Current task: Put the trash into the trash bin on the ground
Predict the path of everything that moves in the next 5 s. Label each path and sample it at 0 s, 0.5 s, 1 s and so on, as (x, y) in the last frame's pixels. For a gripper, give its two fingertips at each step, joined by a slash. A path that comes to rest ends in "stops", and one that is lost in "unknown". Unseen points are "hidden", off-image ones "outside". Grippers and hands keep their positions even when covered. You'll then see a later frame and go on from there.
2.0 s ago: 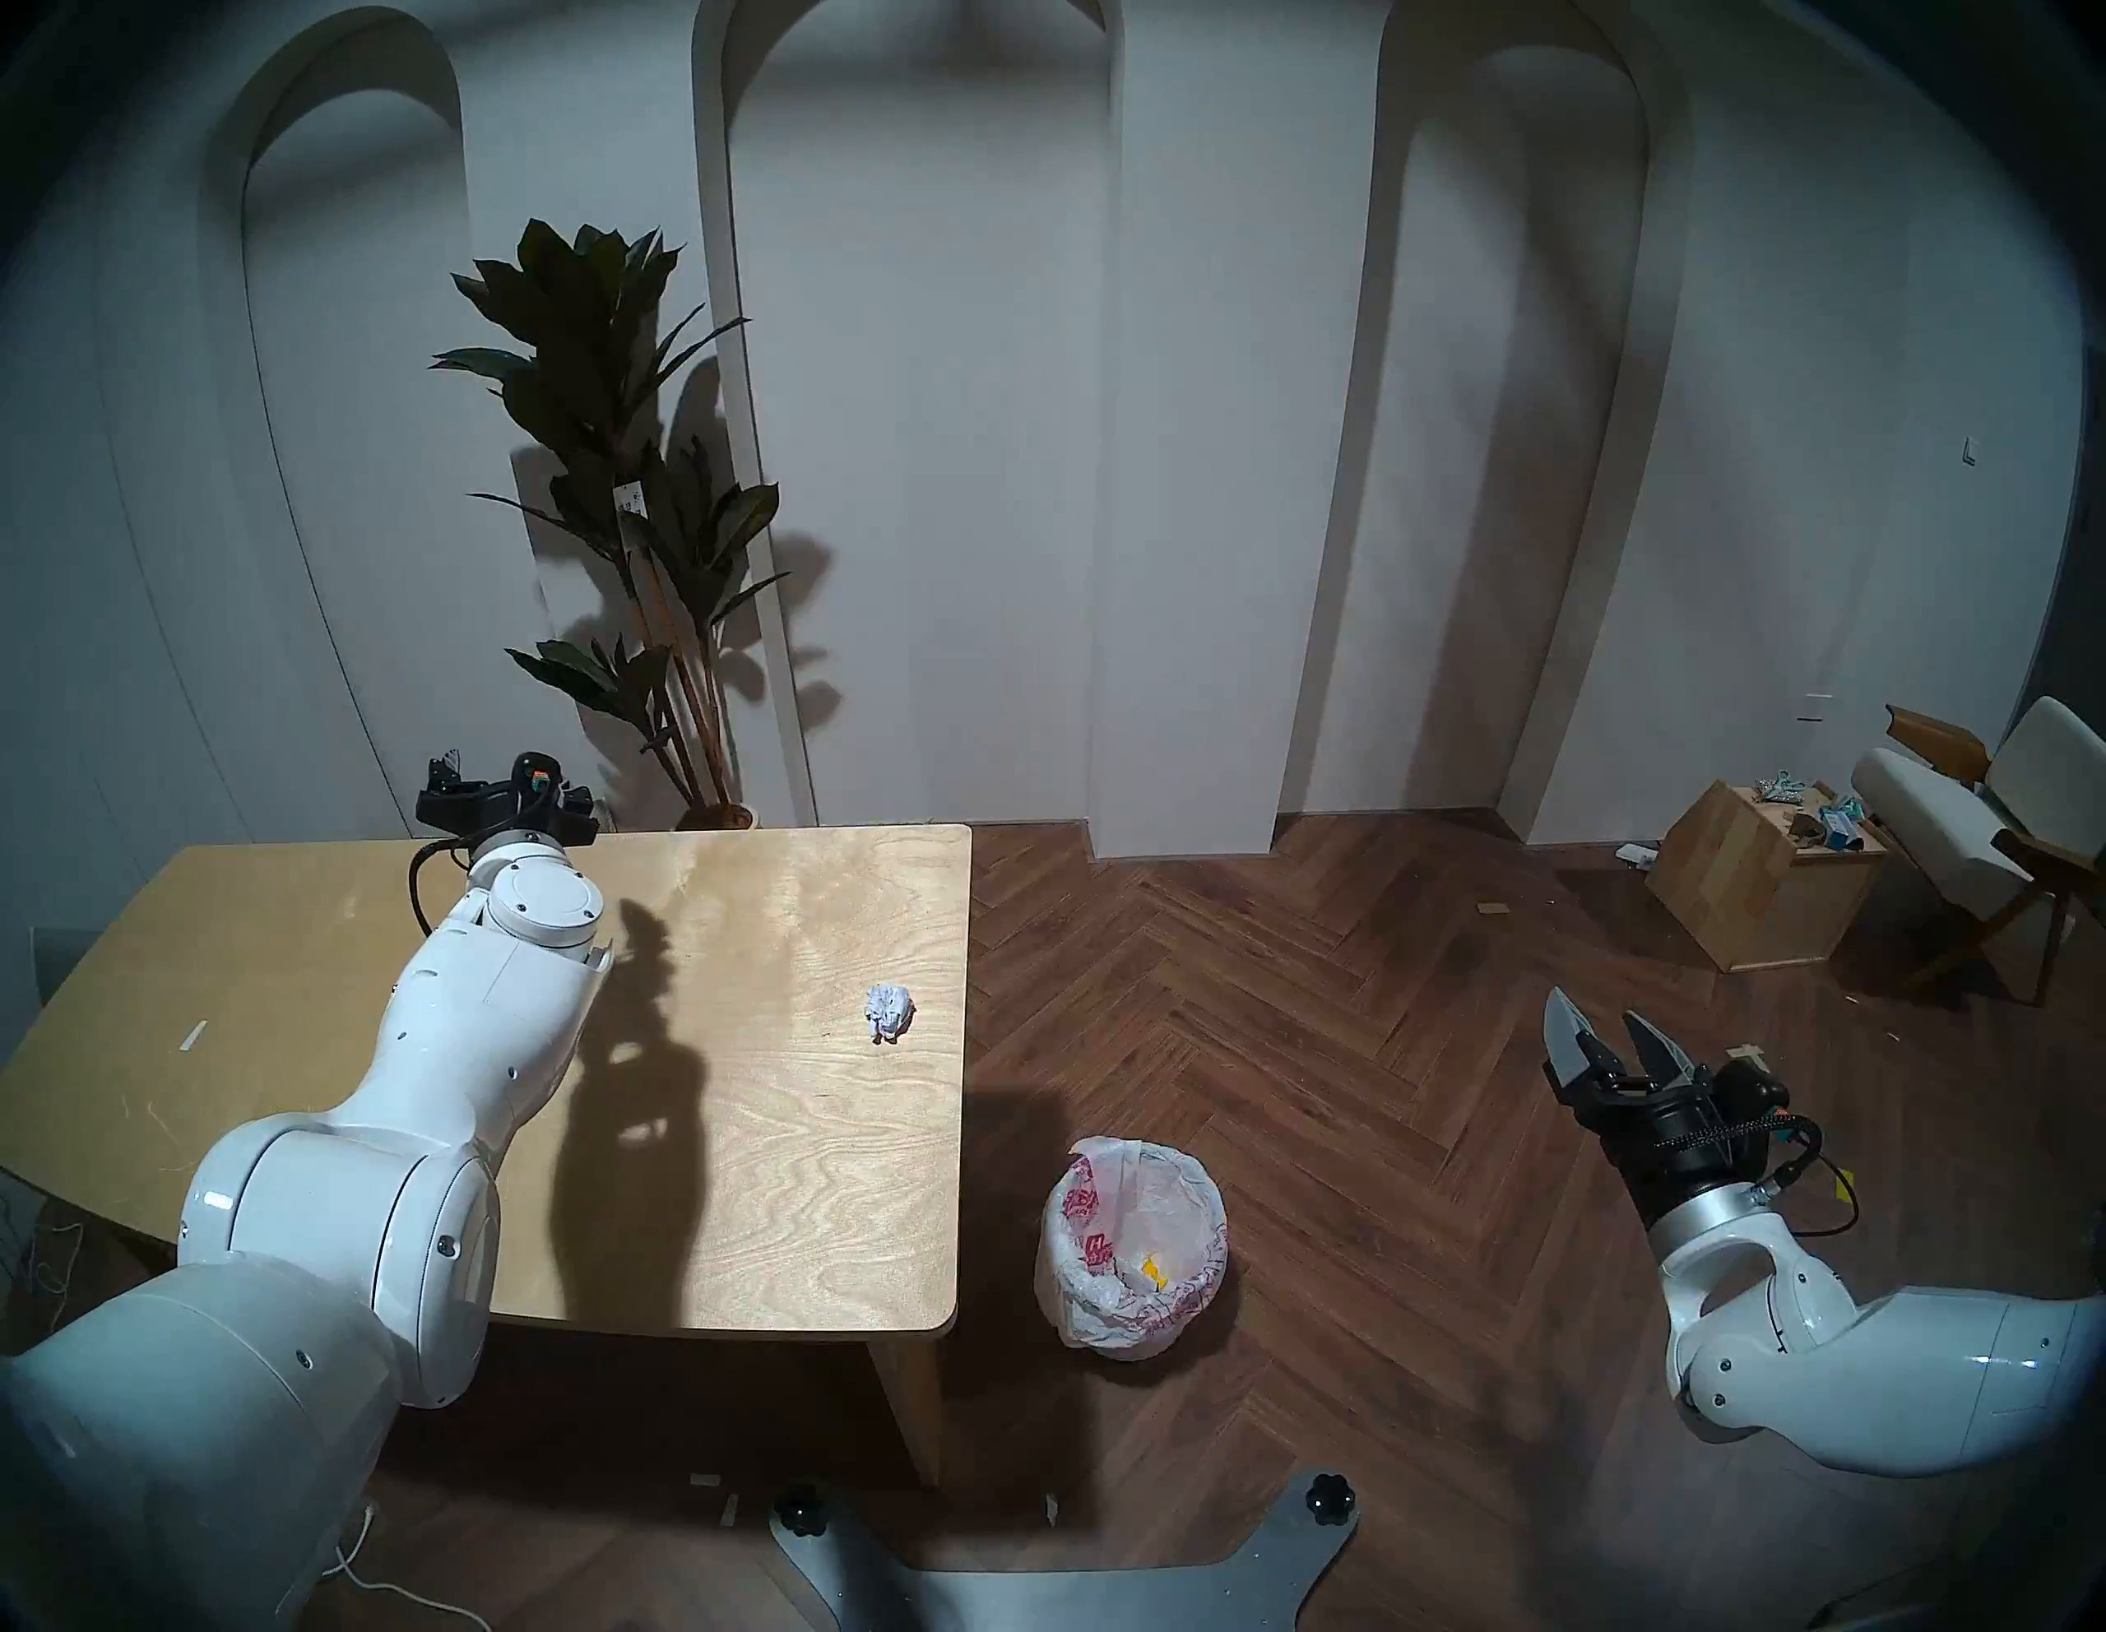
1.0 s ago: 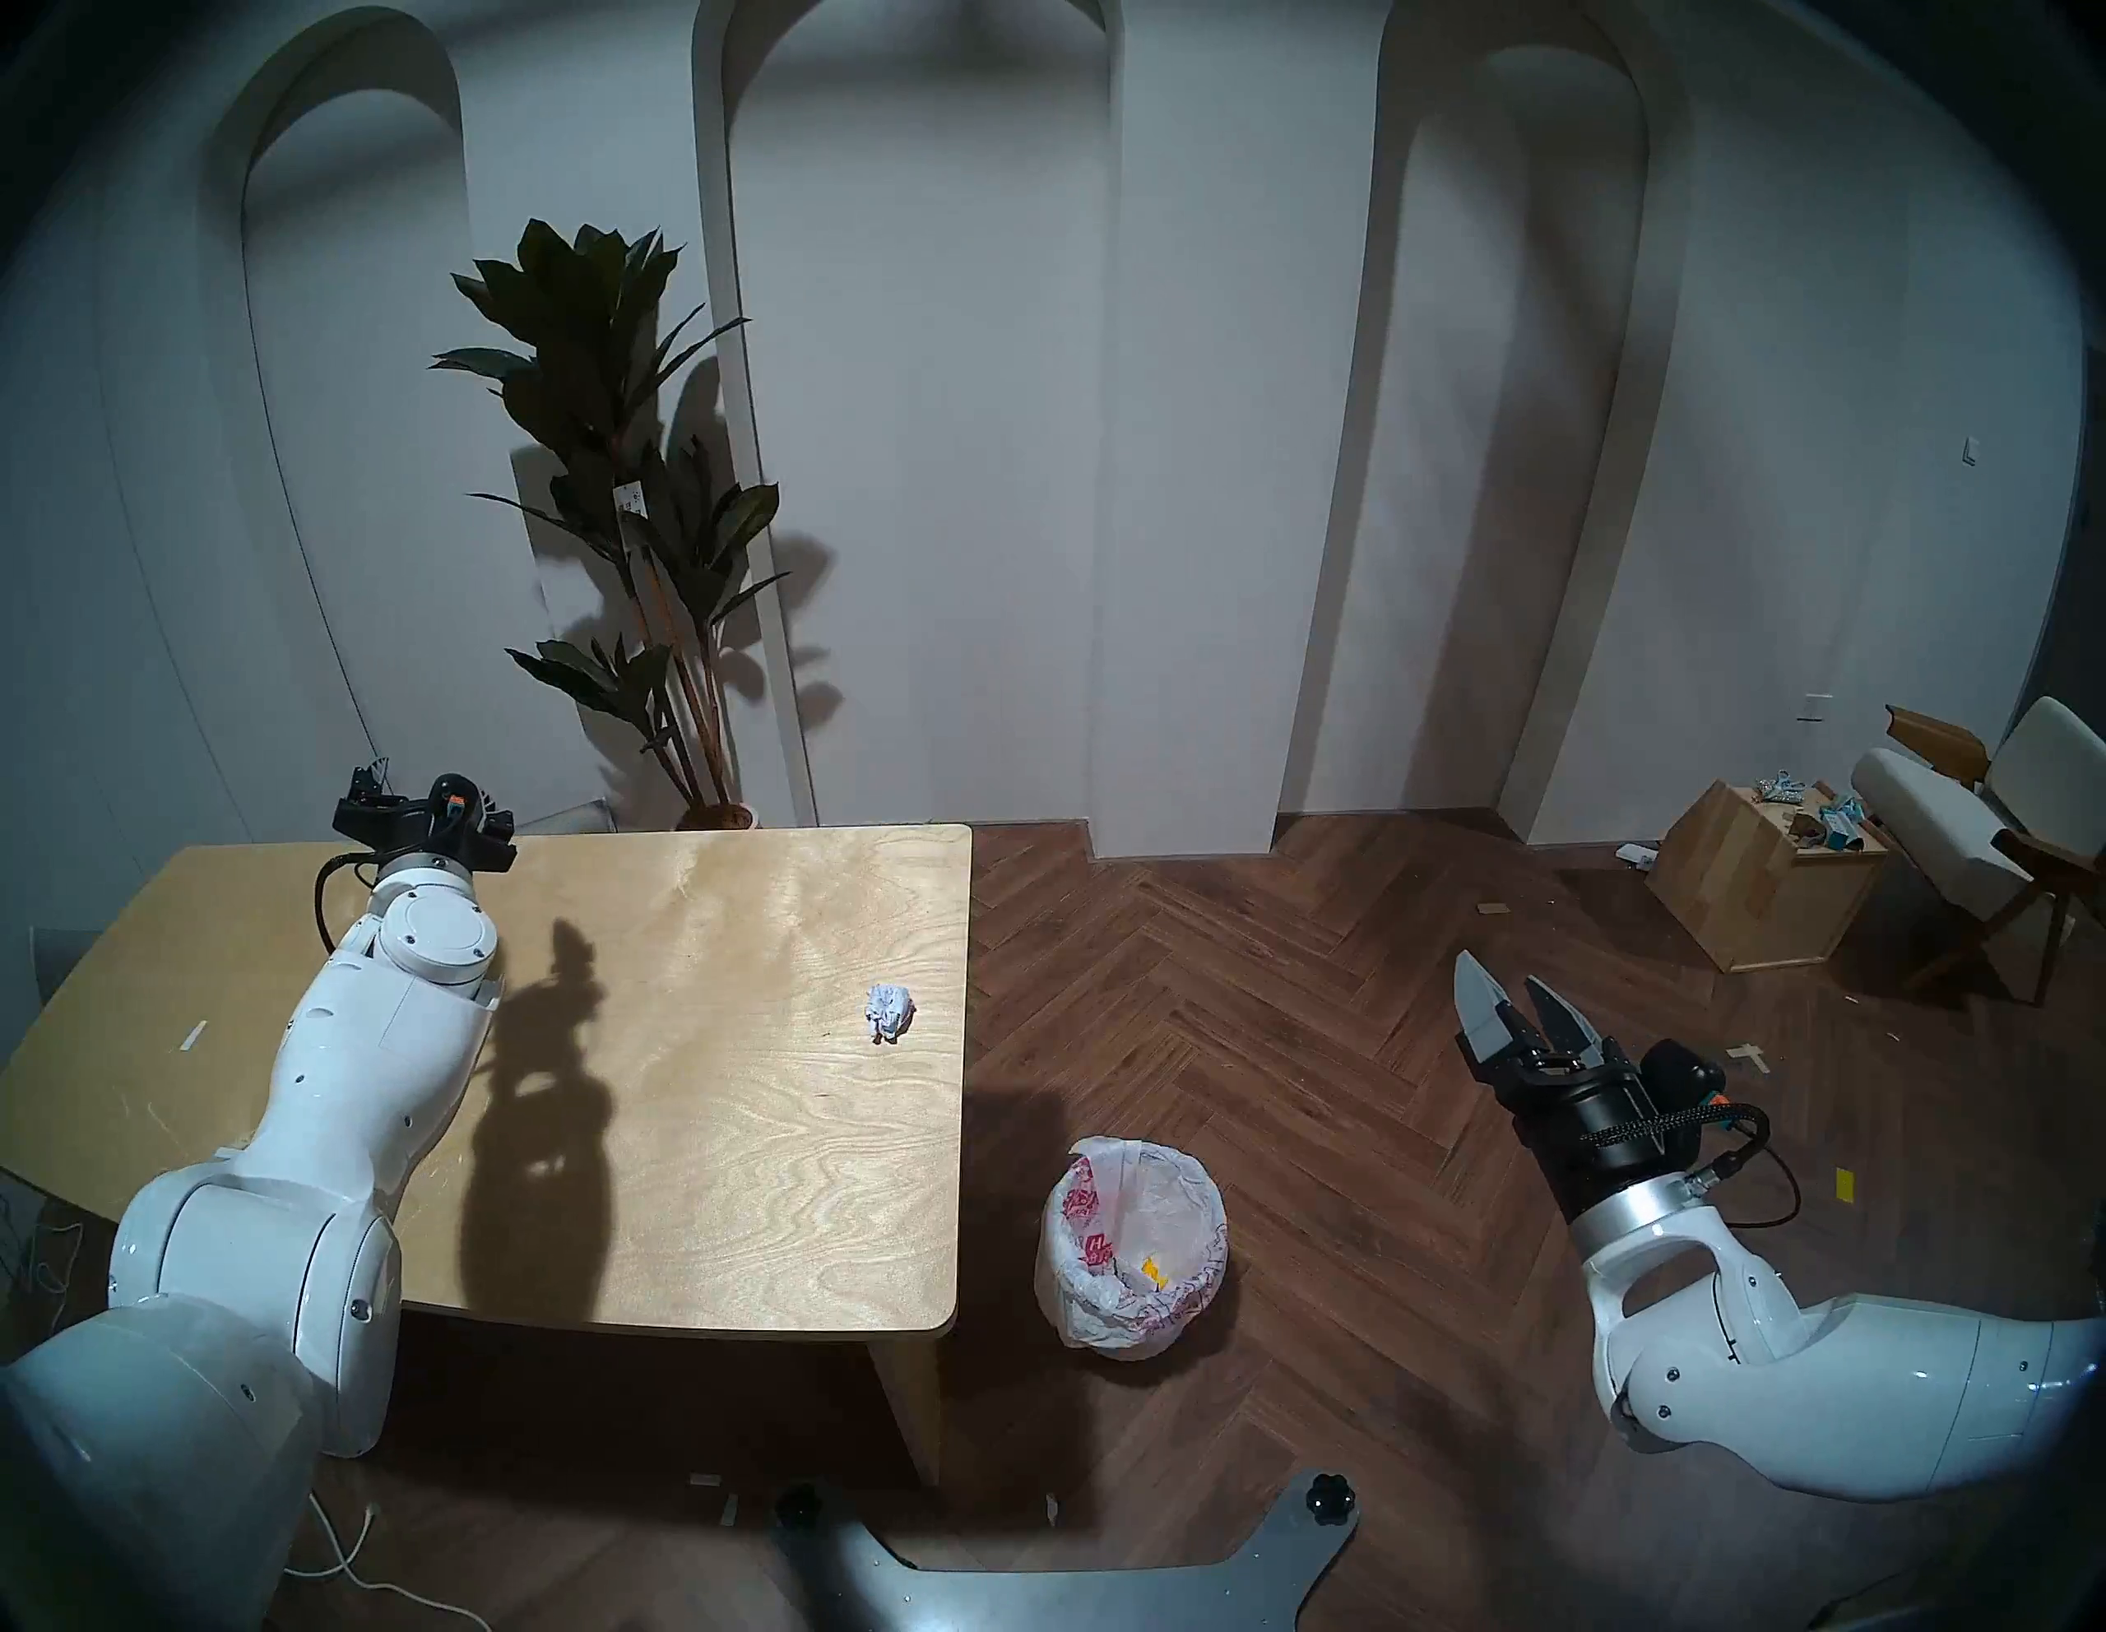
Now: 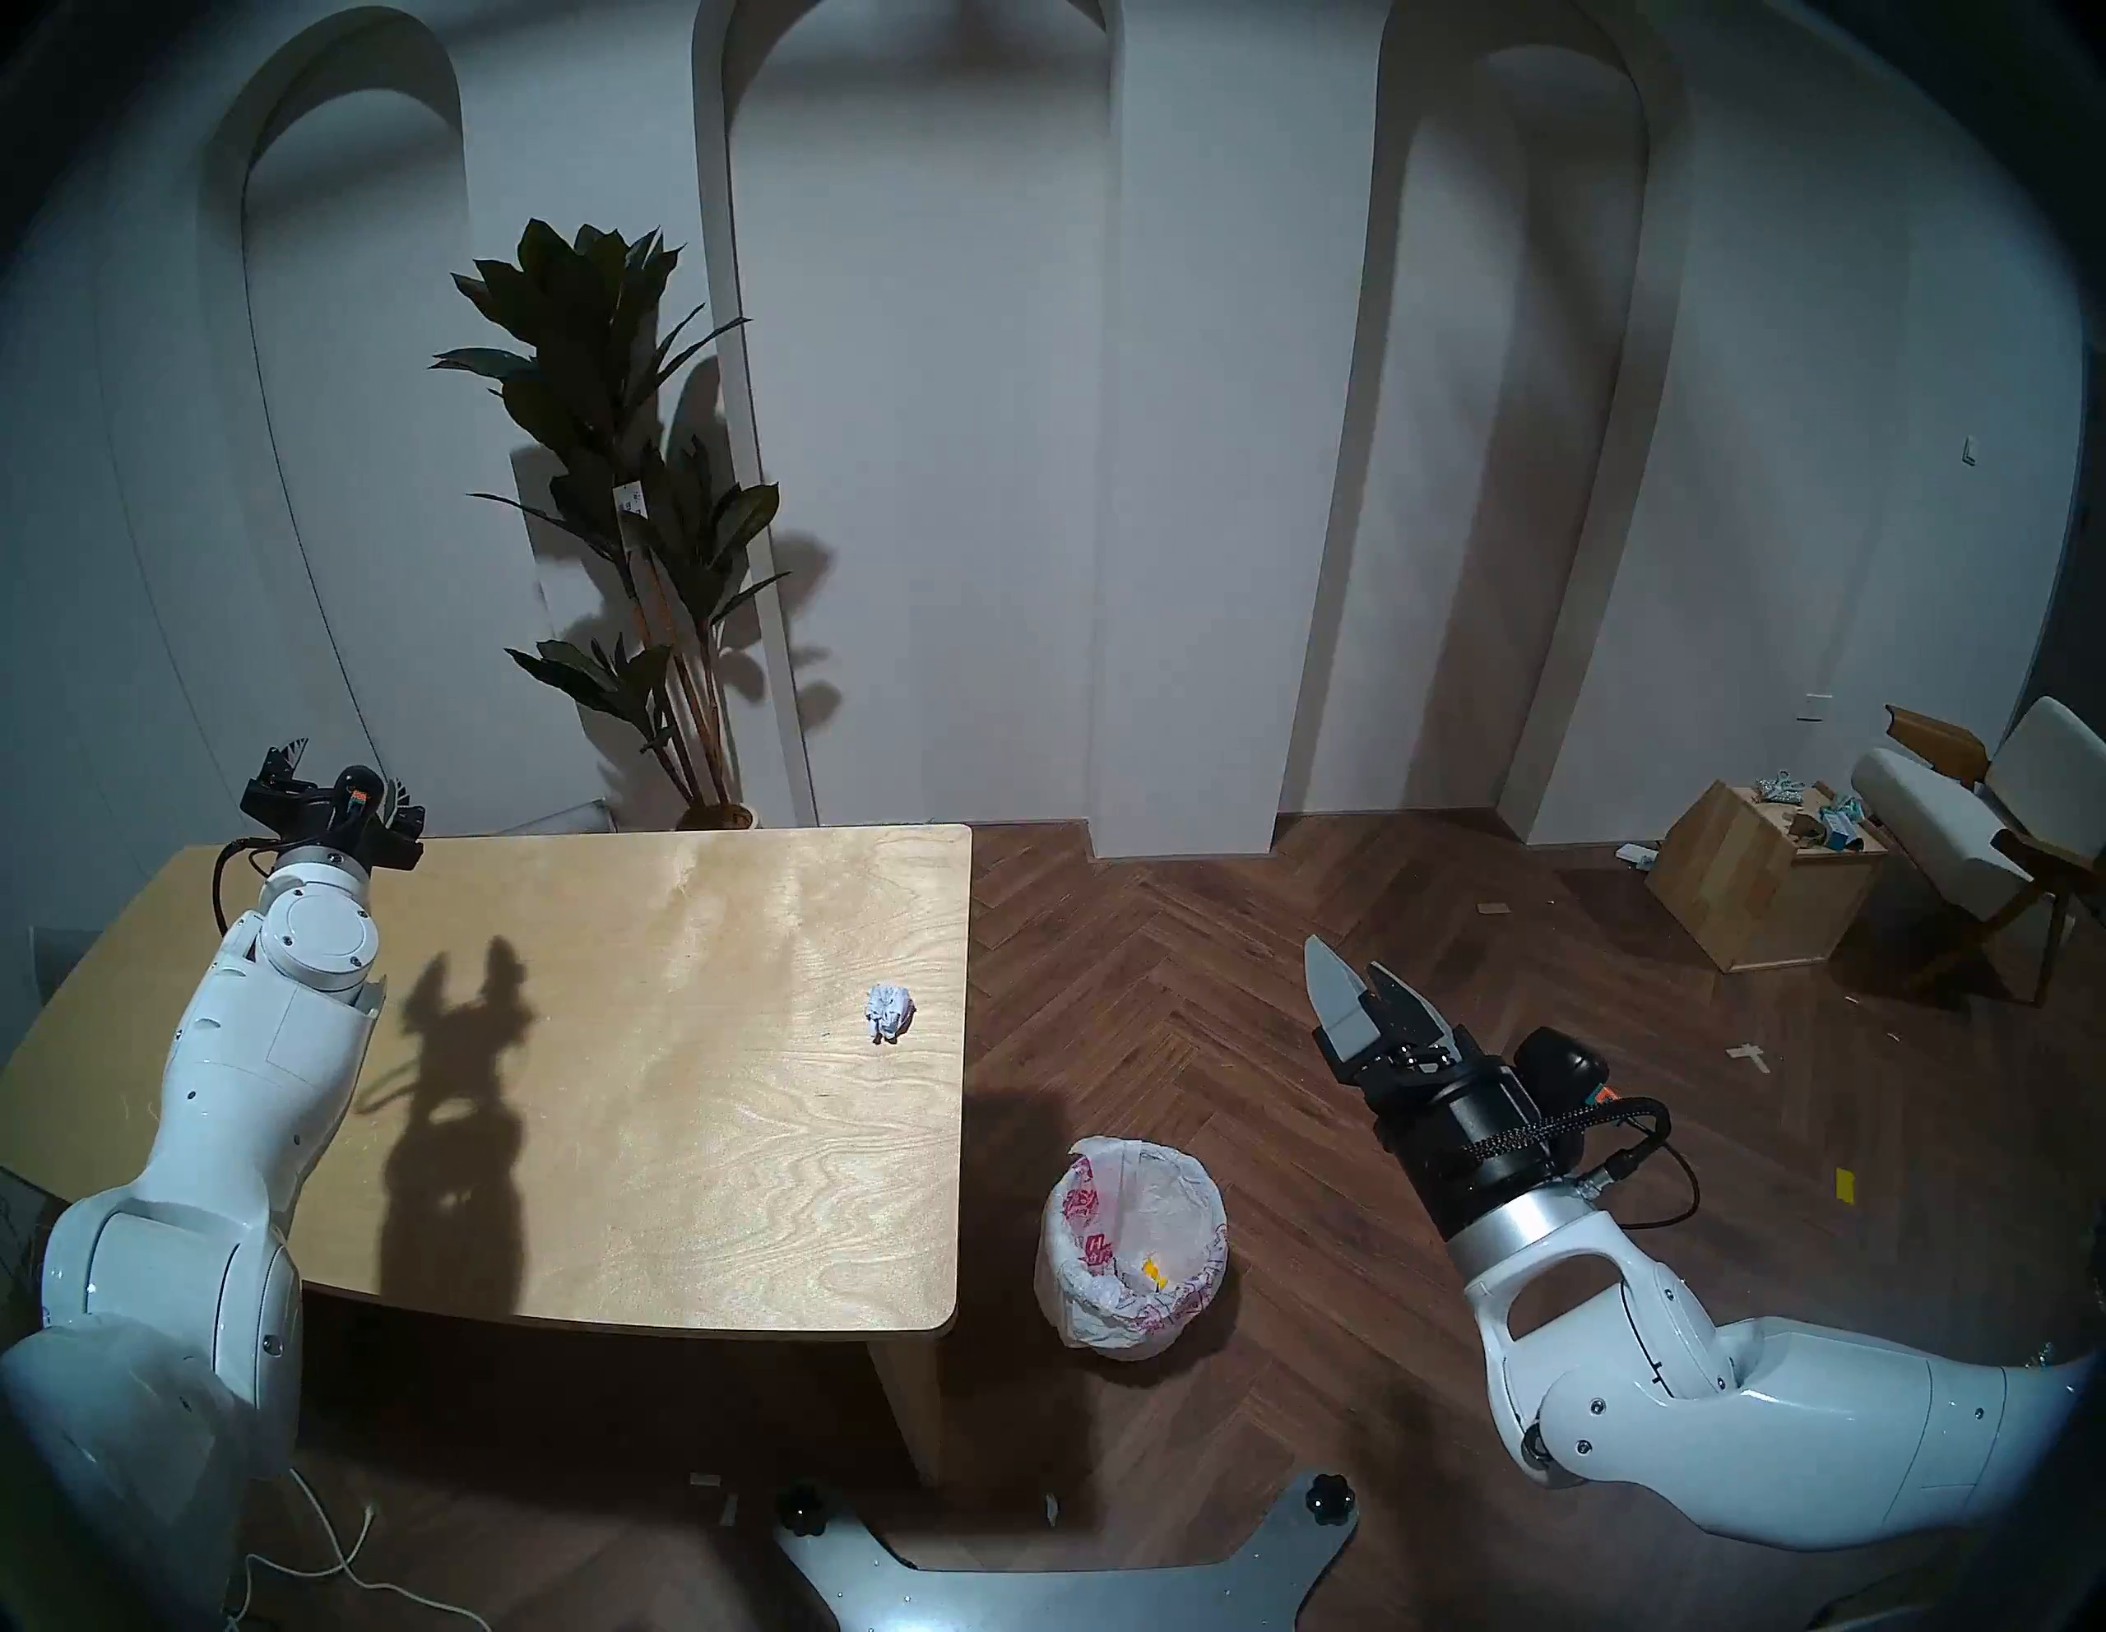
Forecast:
robot's left gripper: (281, 747)/(366, 781) (272, 730)/(355, 770) (275, 721)/(356, 766) (284, 718)/(364, 768) (298, 717)/(376, 773) (313, 715)/(390, 776) (333, 707)/(406, 775) (357, 699)/(427, 775) (370, 704)/(436, 788) (375, 716)/(440, 805) (370, 721)/(432, 814)
robot's right gripper: (1356, 965)/(1300, 941) (1319, 935)/(1262, 911) (1273, 933)/(1214, 909) (1231, 947)/(1168, 923) (1198, 964)/(1132, 940) (1159, 969)/(1090, 945) (1104, 965)/(1031, 942) (1058, 954)/(979, 933) (1028, 947)/(946, 930) (996, 949)/(910, 937) (970, 948)/(881, 941)

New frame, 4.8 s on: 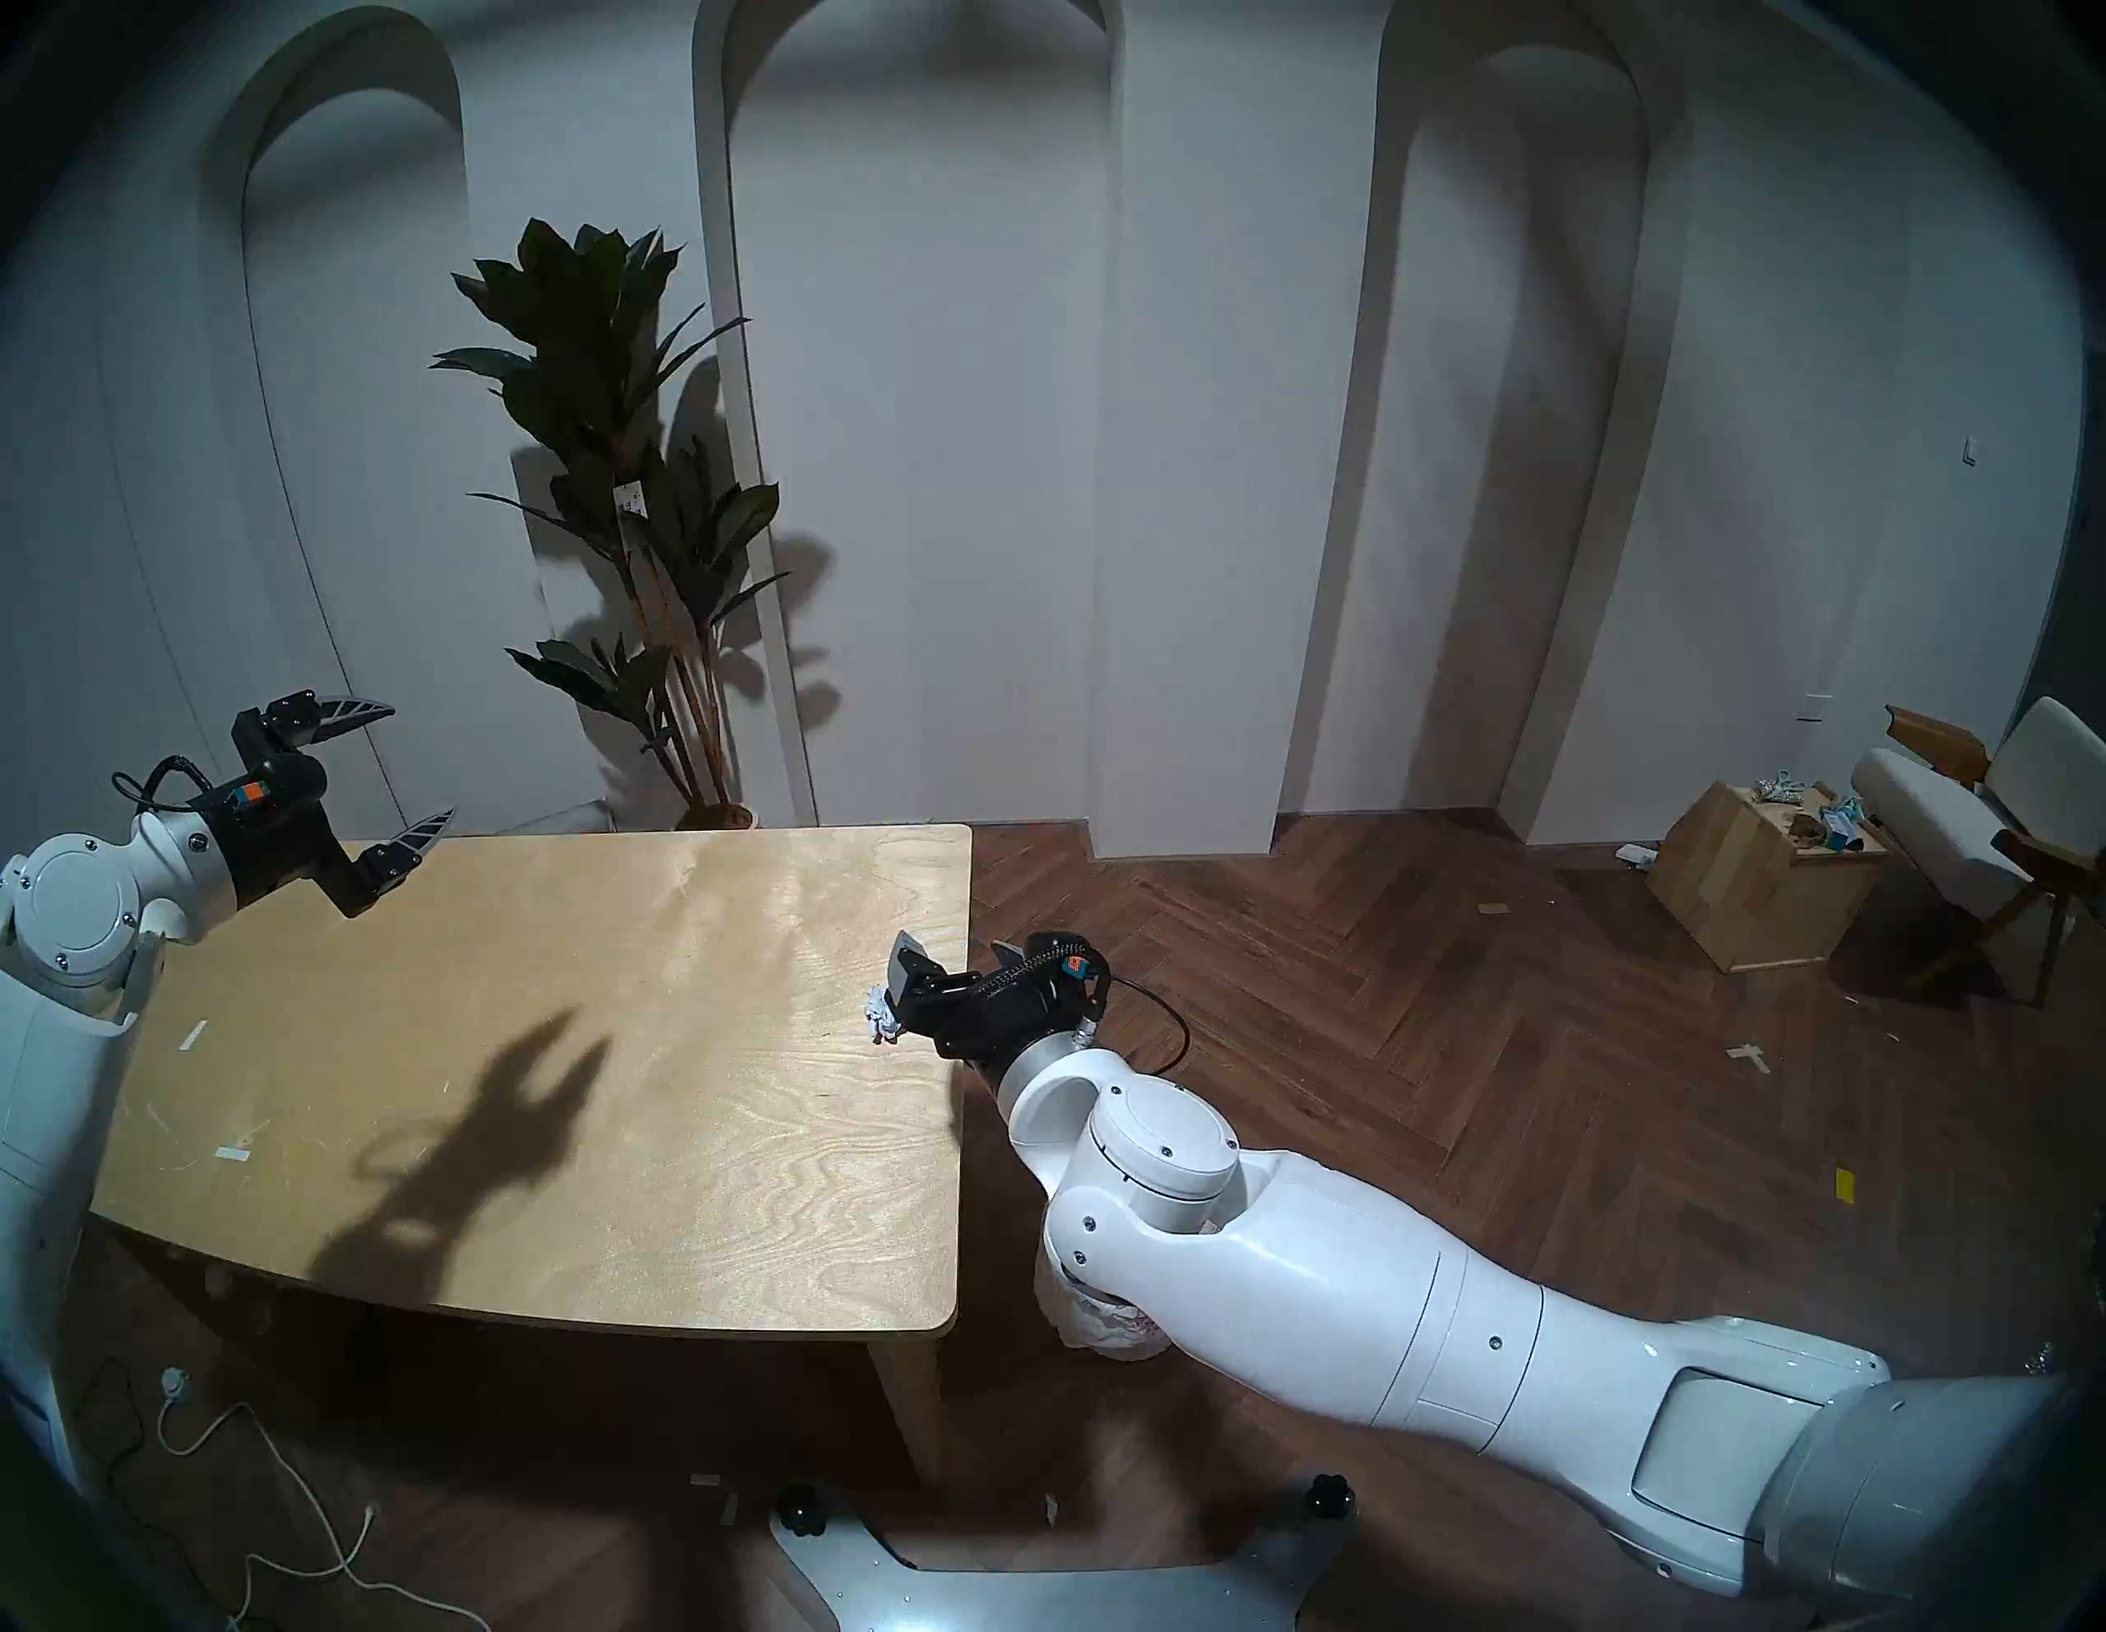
robot's left gripper: (374, 720)/(437, 811) (360, 728)/(423, 823) (325, 751)/(391, 849) (260, 811)/(330, 912) (171, 878)/(244, 962) (155, 880)/(224, 959) stops
robot's right gripper: (978, 950)/(890, 941) (962, 944)/(872, 938) (958, 935)/(867, 931) (952, 938)/(860, 936) (963, 910)/(870, 904) (959, 901)/(865, 894) (957, 934)/(863, 924) (933, 969)/(844, 950) (912, 979)/(823, 958) (911, 983)/(823, 960) (912, 1011)/(827, 986)

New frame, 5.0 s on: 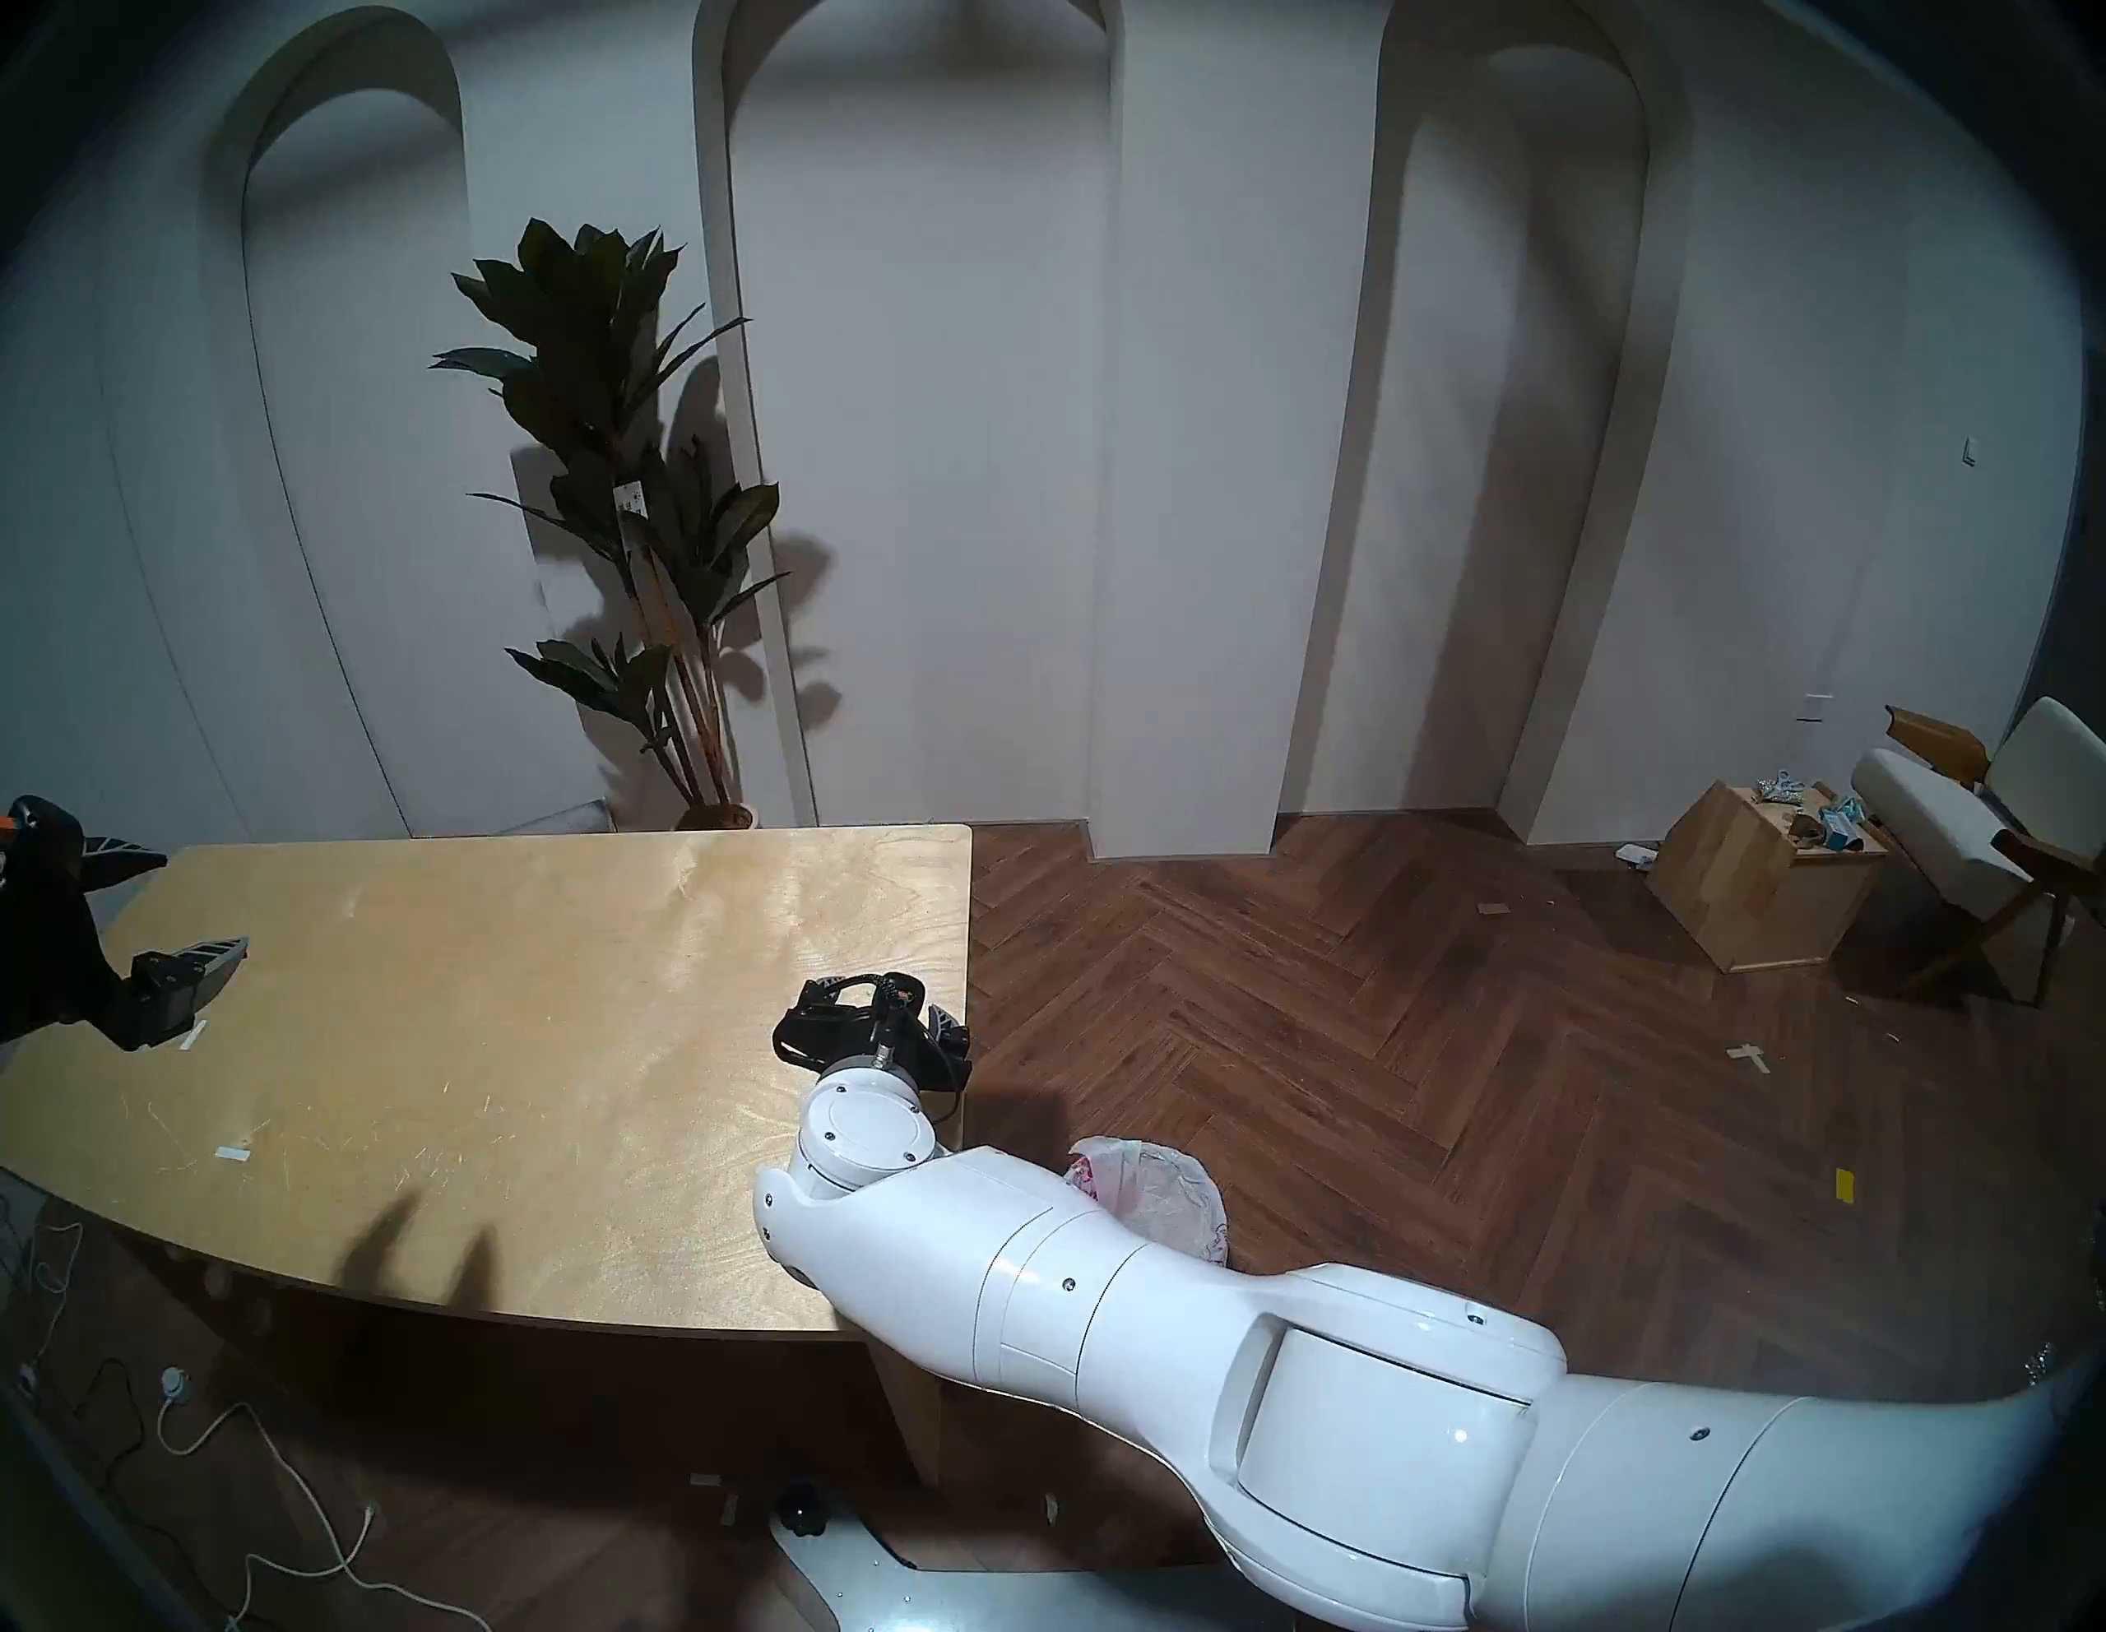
crumpled paper ball: hidden hidden hidden hidden hidden hidden (948, 941) (1056, 917) (1109, 922) (1140, 946) (1145, 961)
robot's right gripper: (912, 1011)/(827, 986) (912, 1022)/(828, 998) (910, 1021)/(826, 998) (916, 1011)/(832, 990) (908, 1019)/(823, 1000) (908, 1012)/(841, 997) (920, 958)/(914, 956) (1046, 909)/(1041, 906) (1106, 911)/(1101, 909) (1144, 940)/(1141, 939) (1147, 949)/(1145, 948)

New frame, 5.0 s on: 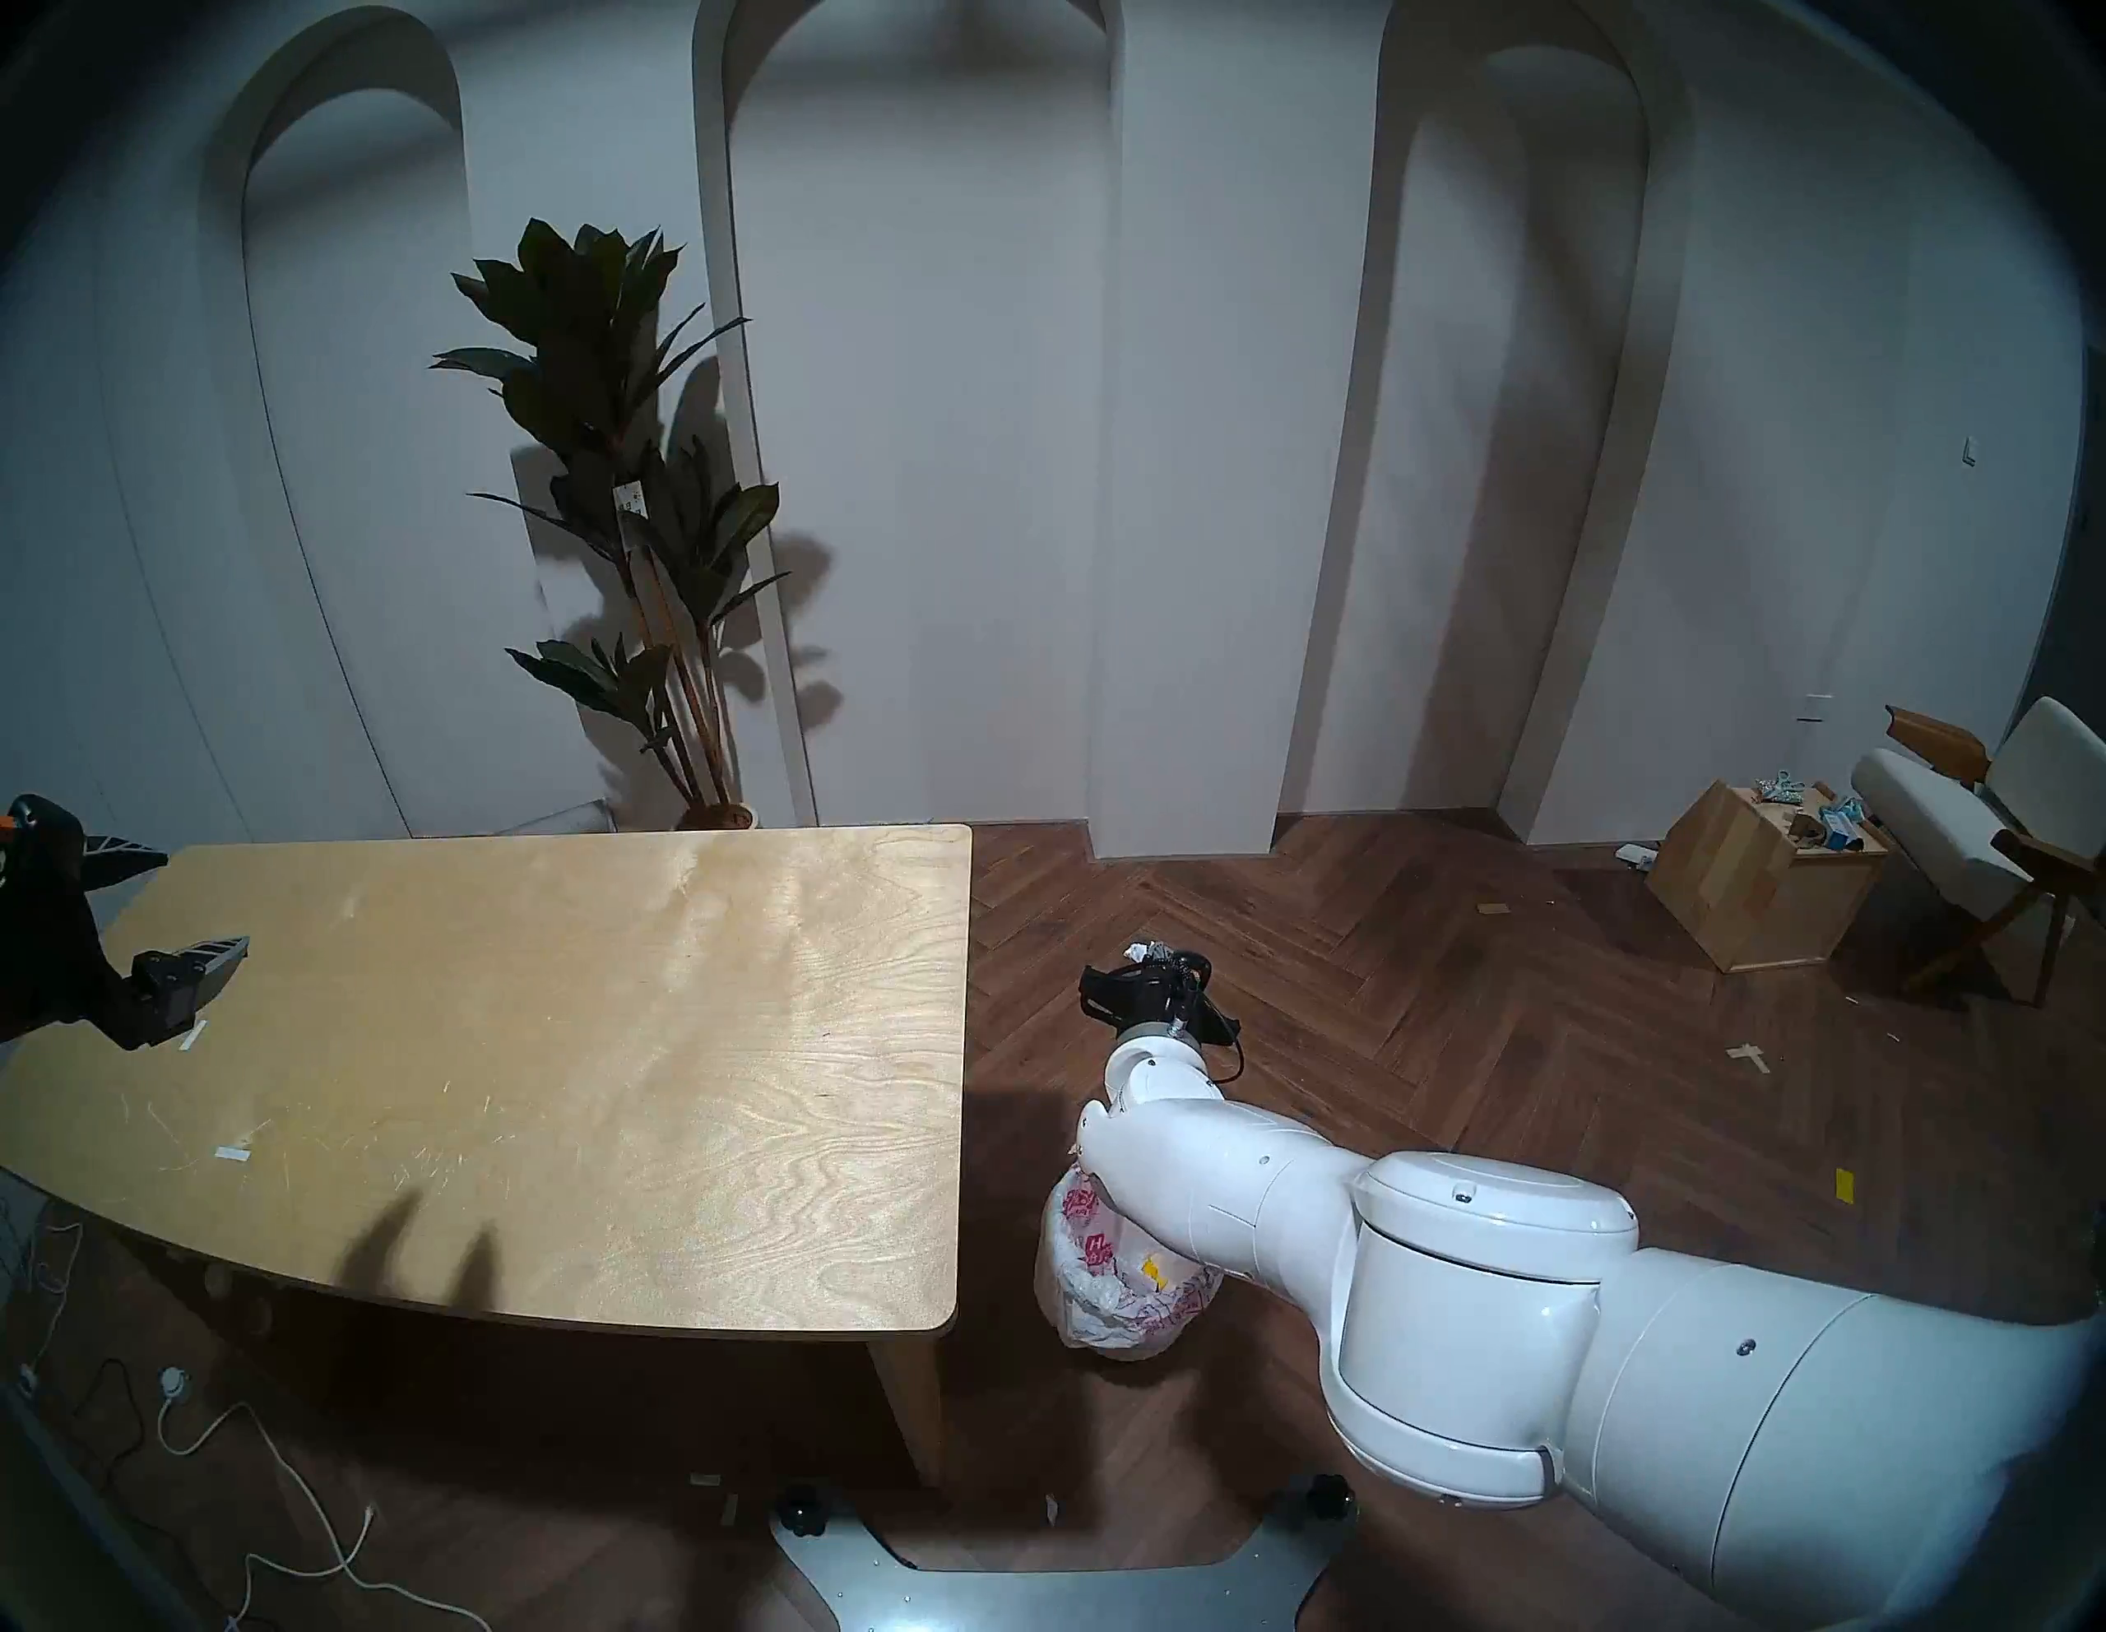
robot's left gripper: (157, 870)/(227, 950) (157, 870)/(227, 950) (157, 870)/(227, 950) (157, 870)/(227, 950) (157, 870)/(227, 950) (234, 867)/(311, 954) (421, 857)/(492, 961) (531, 846)/(597, 958) (575, 824)/(641, 935) stops
robot's right gripper: (1147, 949)/(1145, 948) (1146, 947)/(1144, 946) (1156, 954)/(1140, 948) (1175, 955)/(1149, 944) (1278, 870)/(1209, 836) (1346, 866)/(1273, 837) (1360, 855)/(1286, 831) (1326, 841)/(1251, 822) (1330, 838)/(1255, 823) (1282, 841)/(1208, 829) (1220, 841)/(1146, 833)

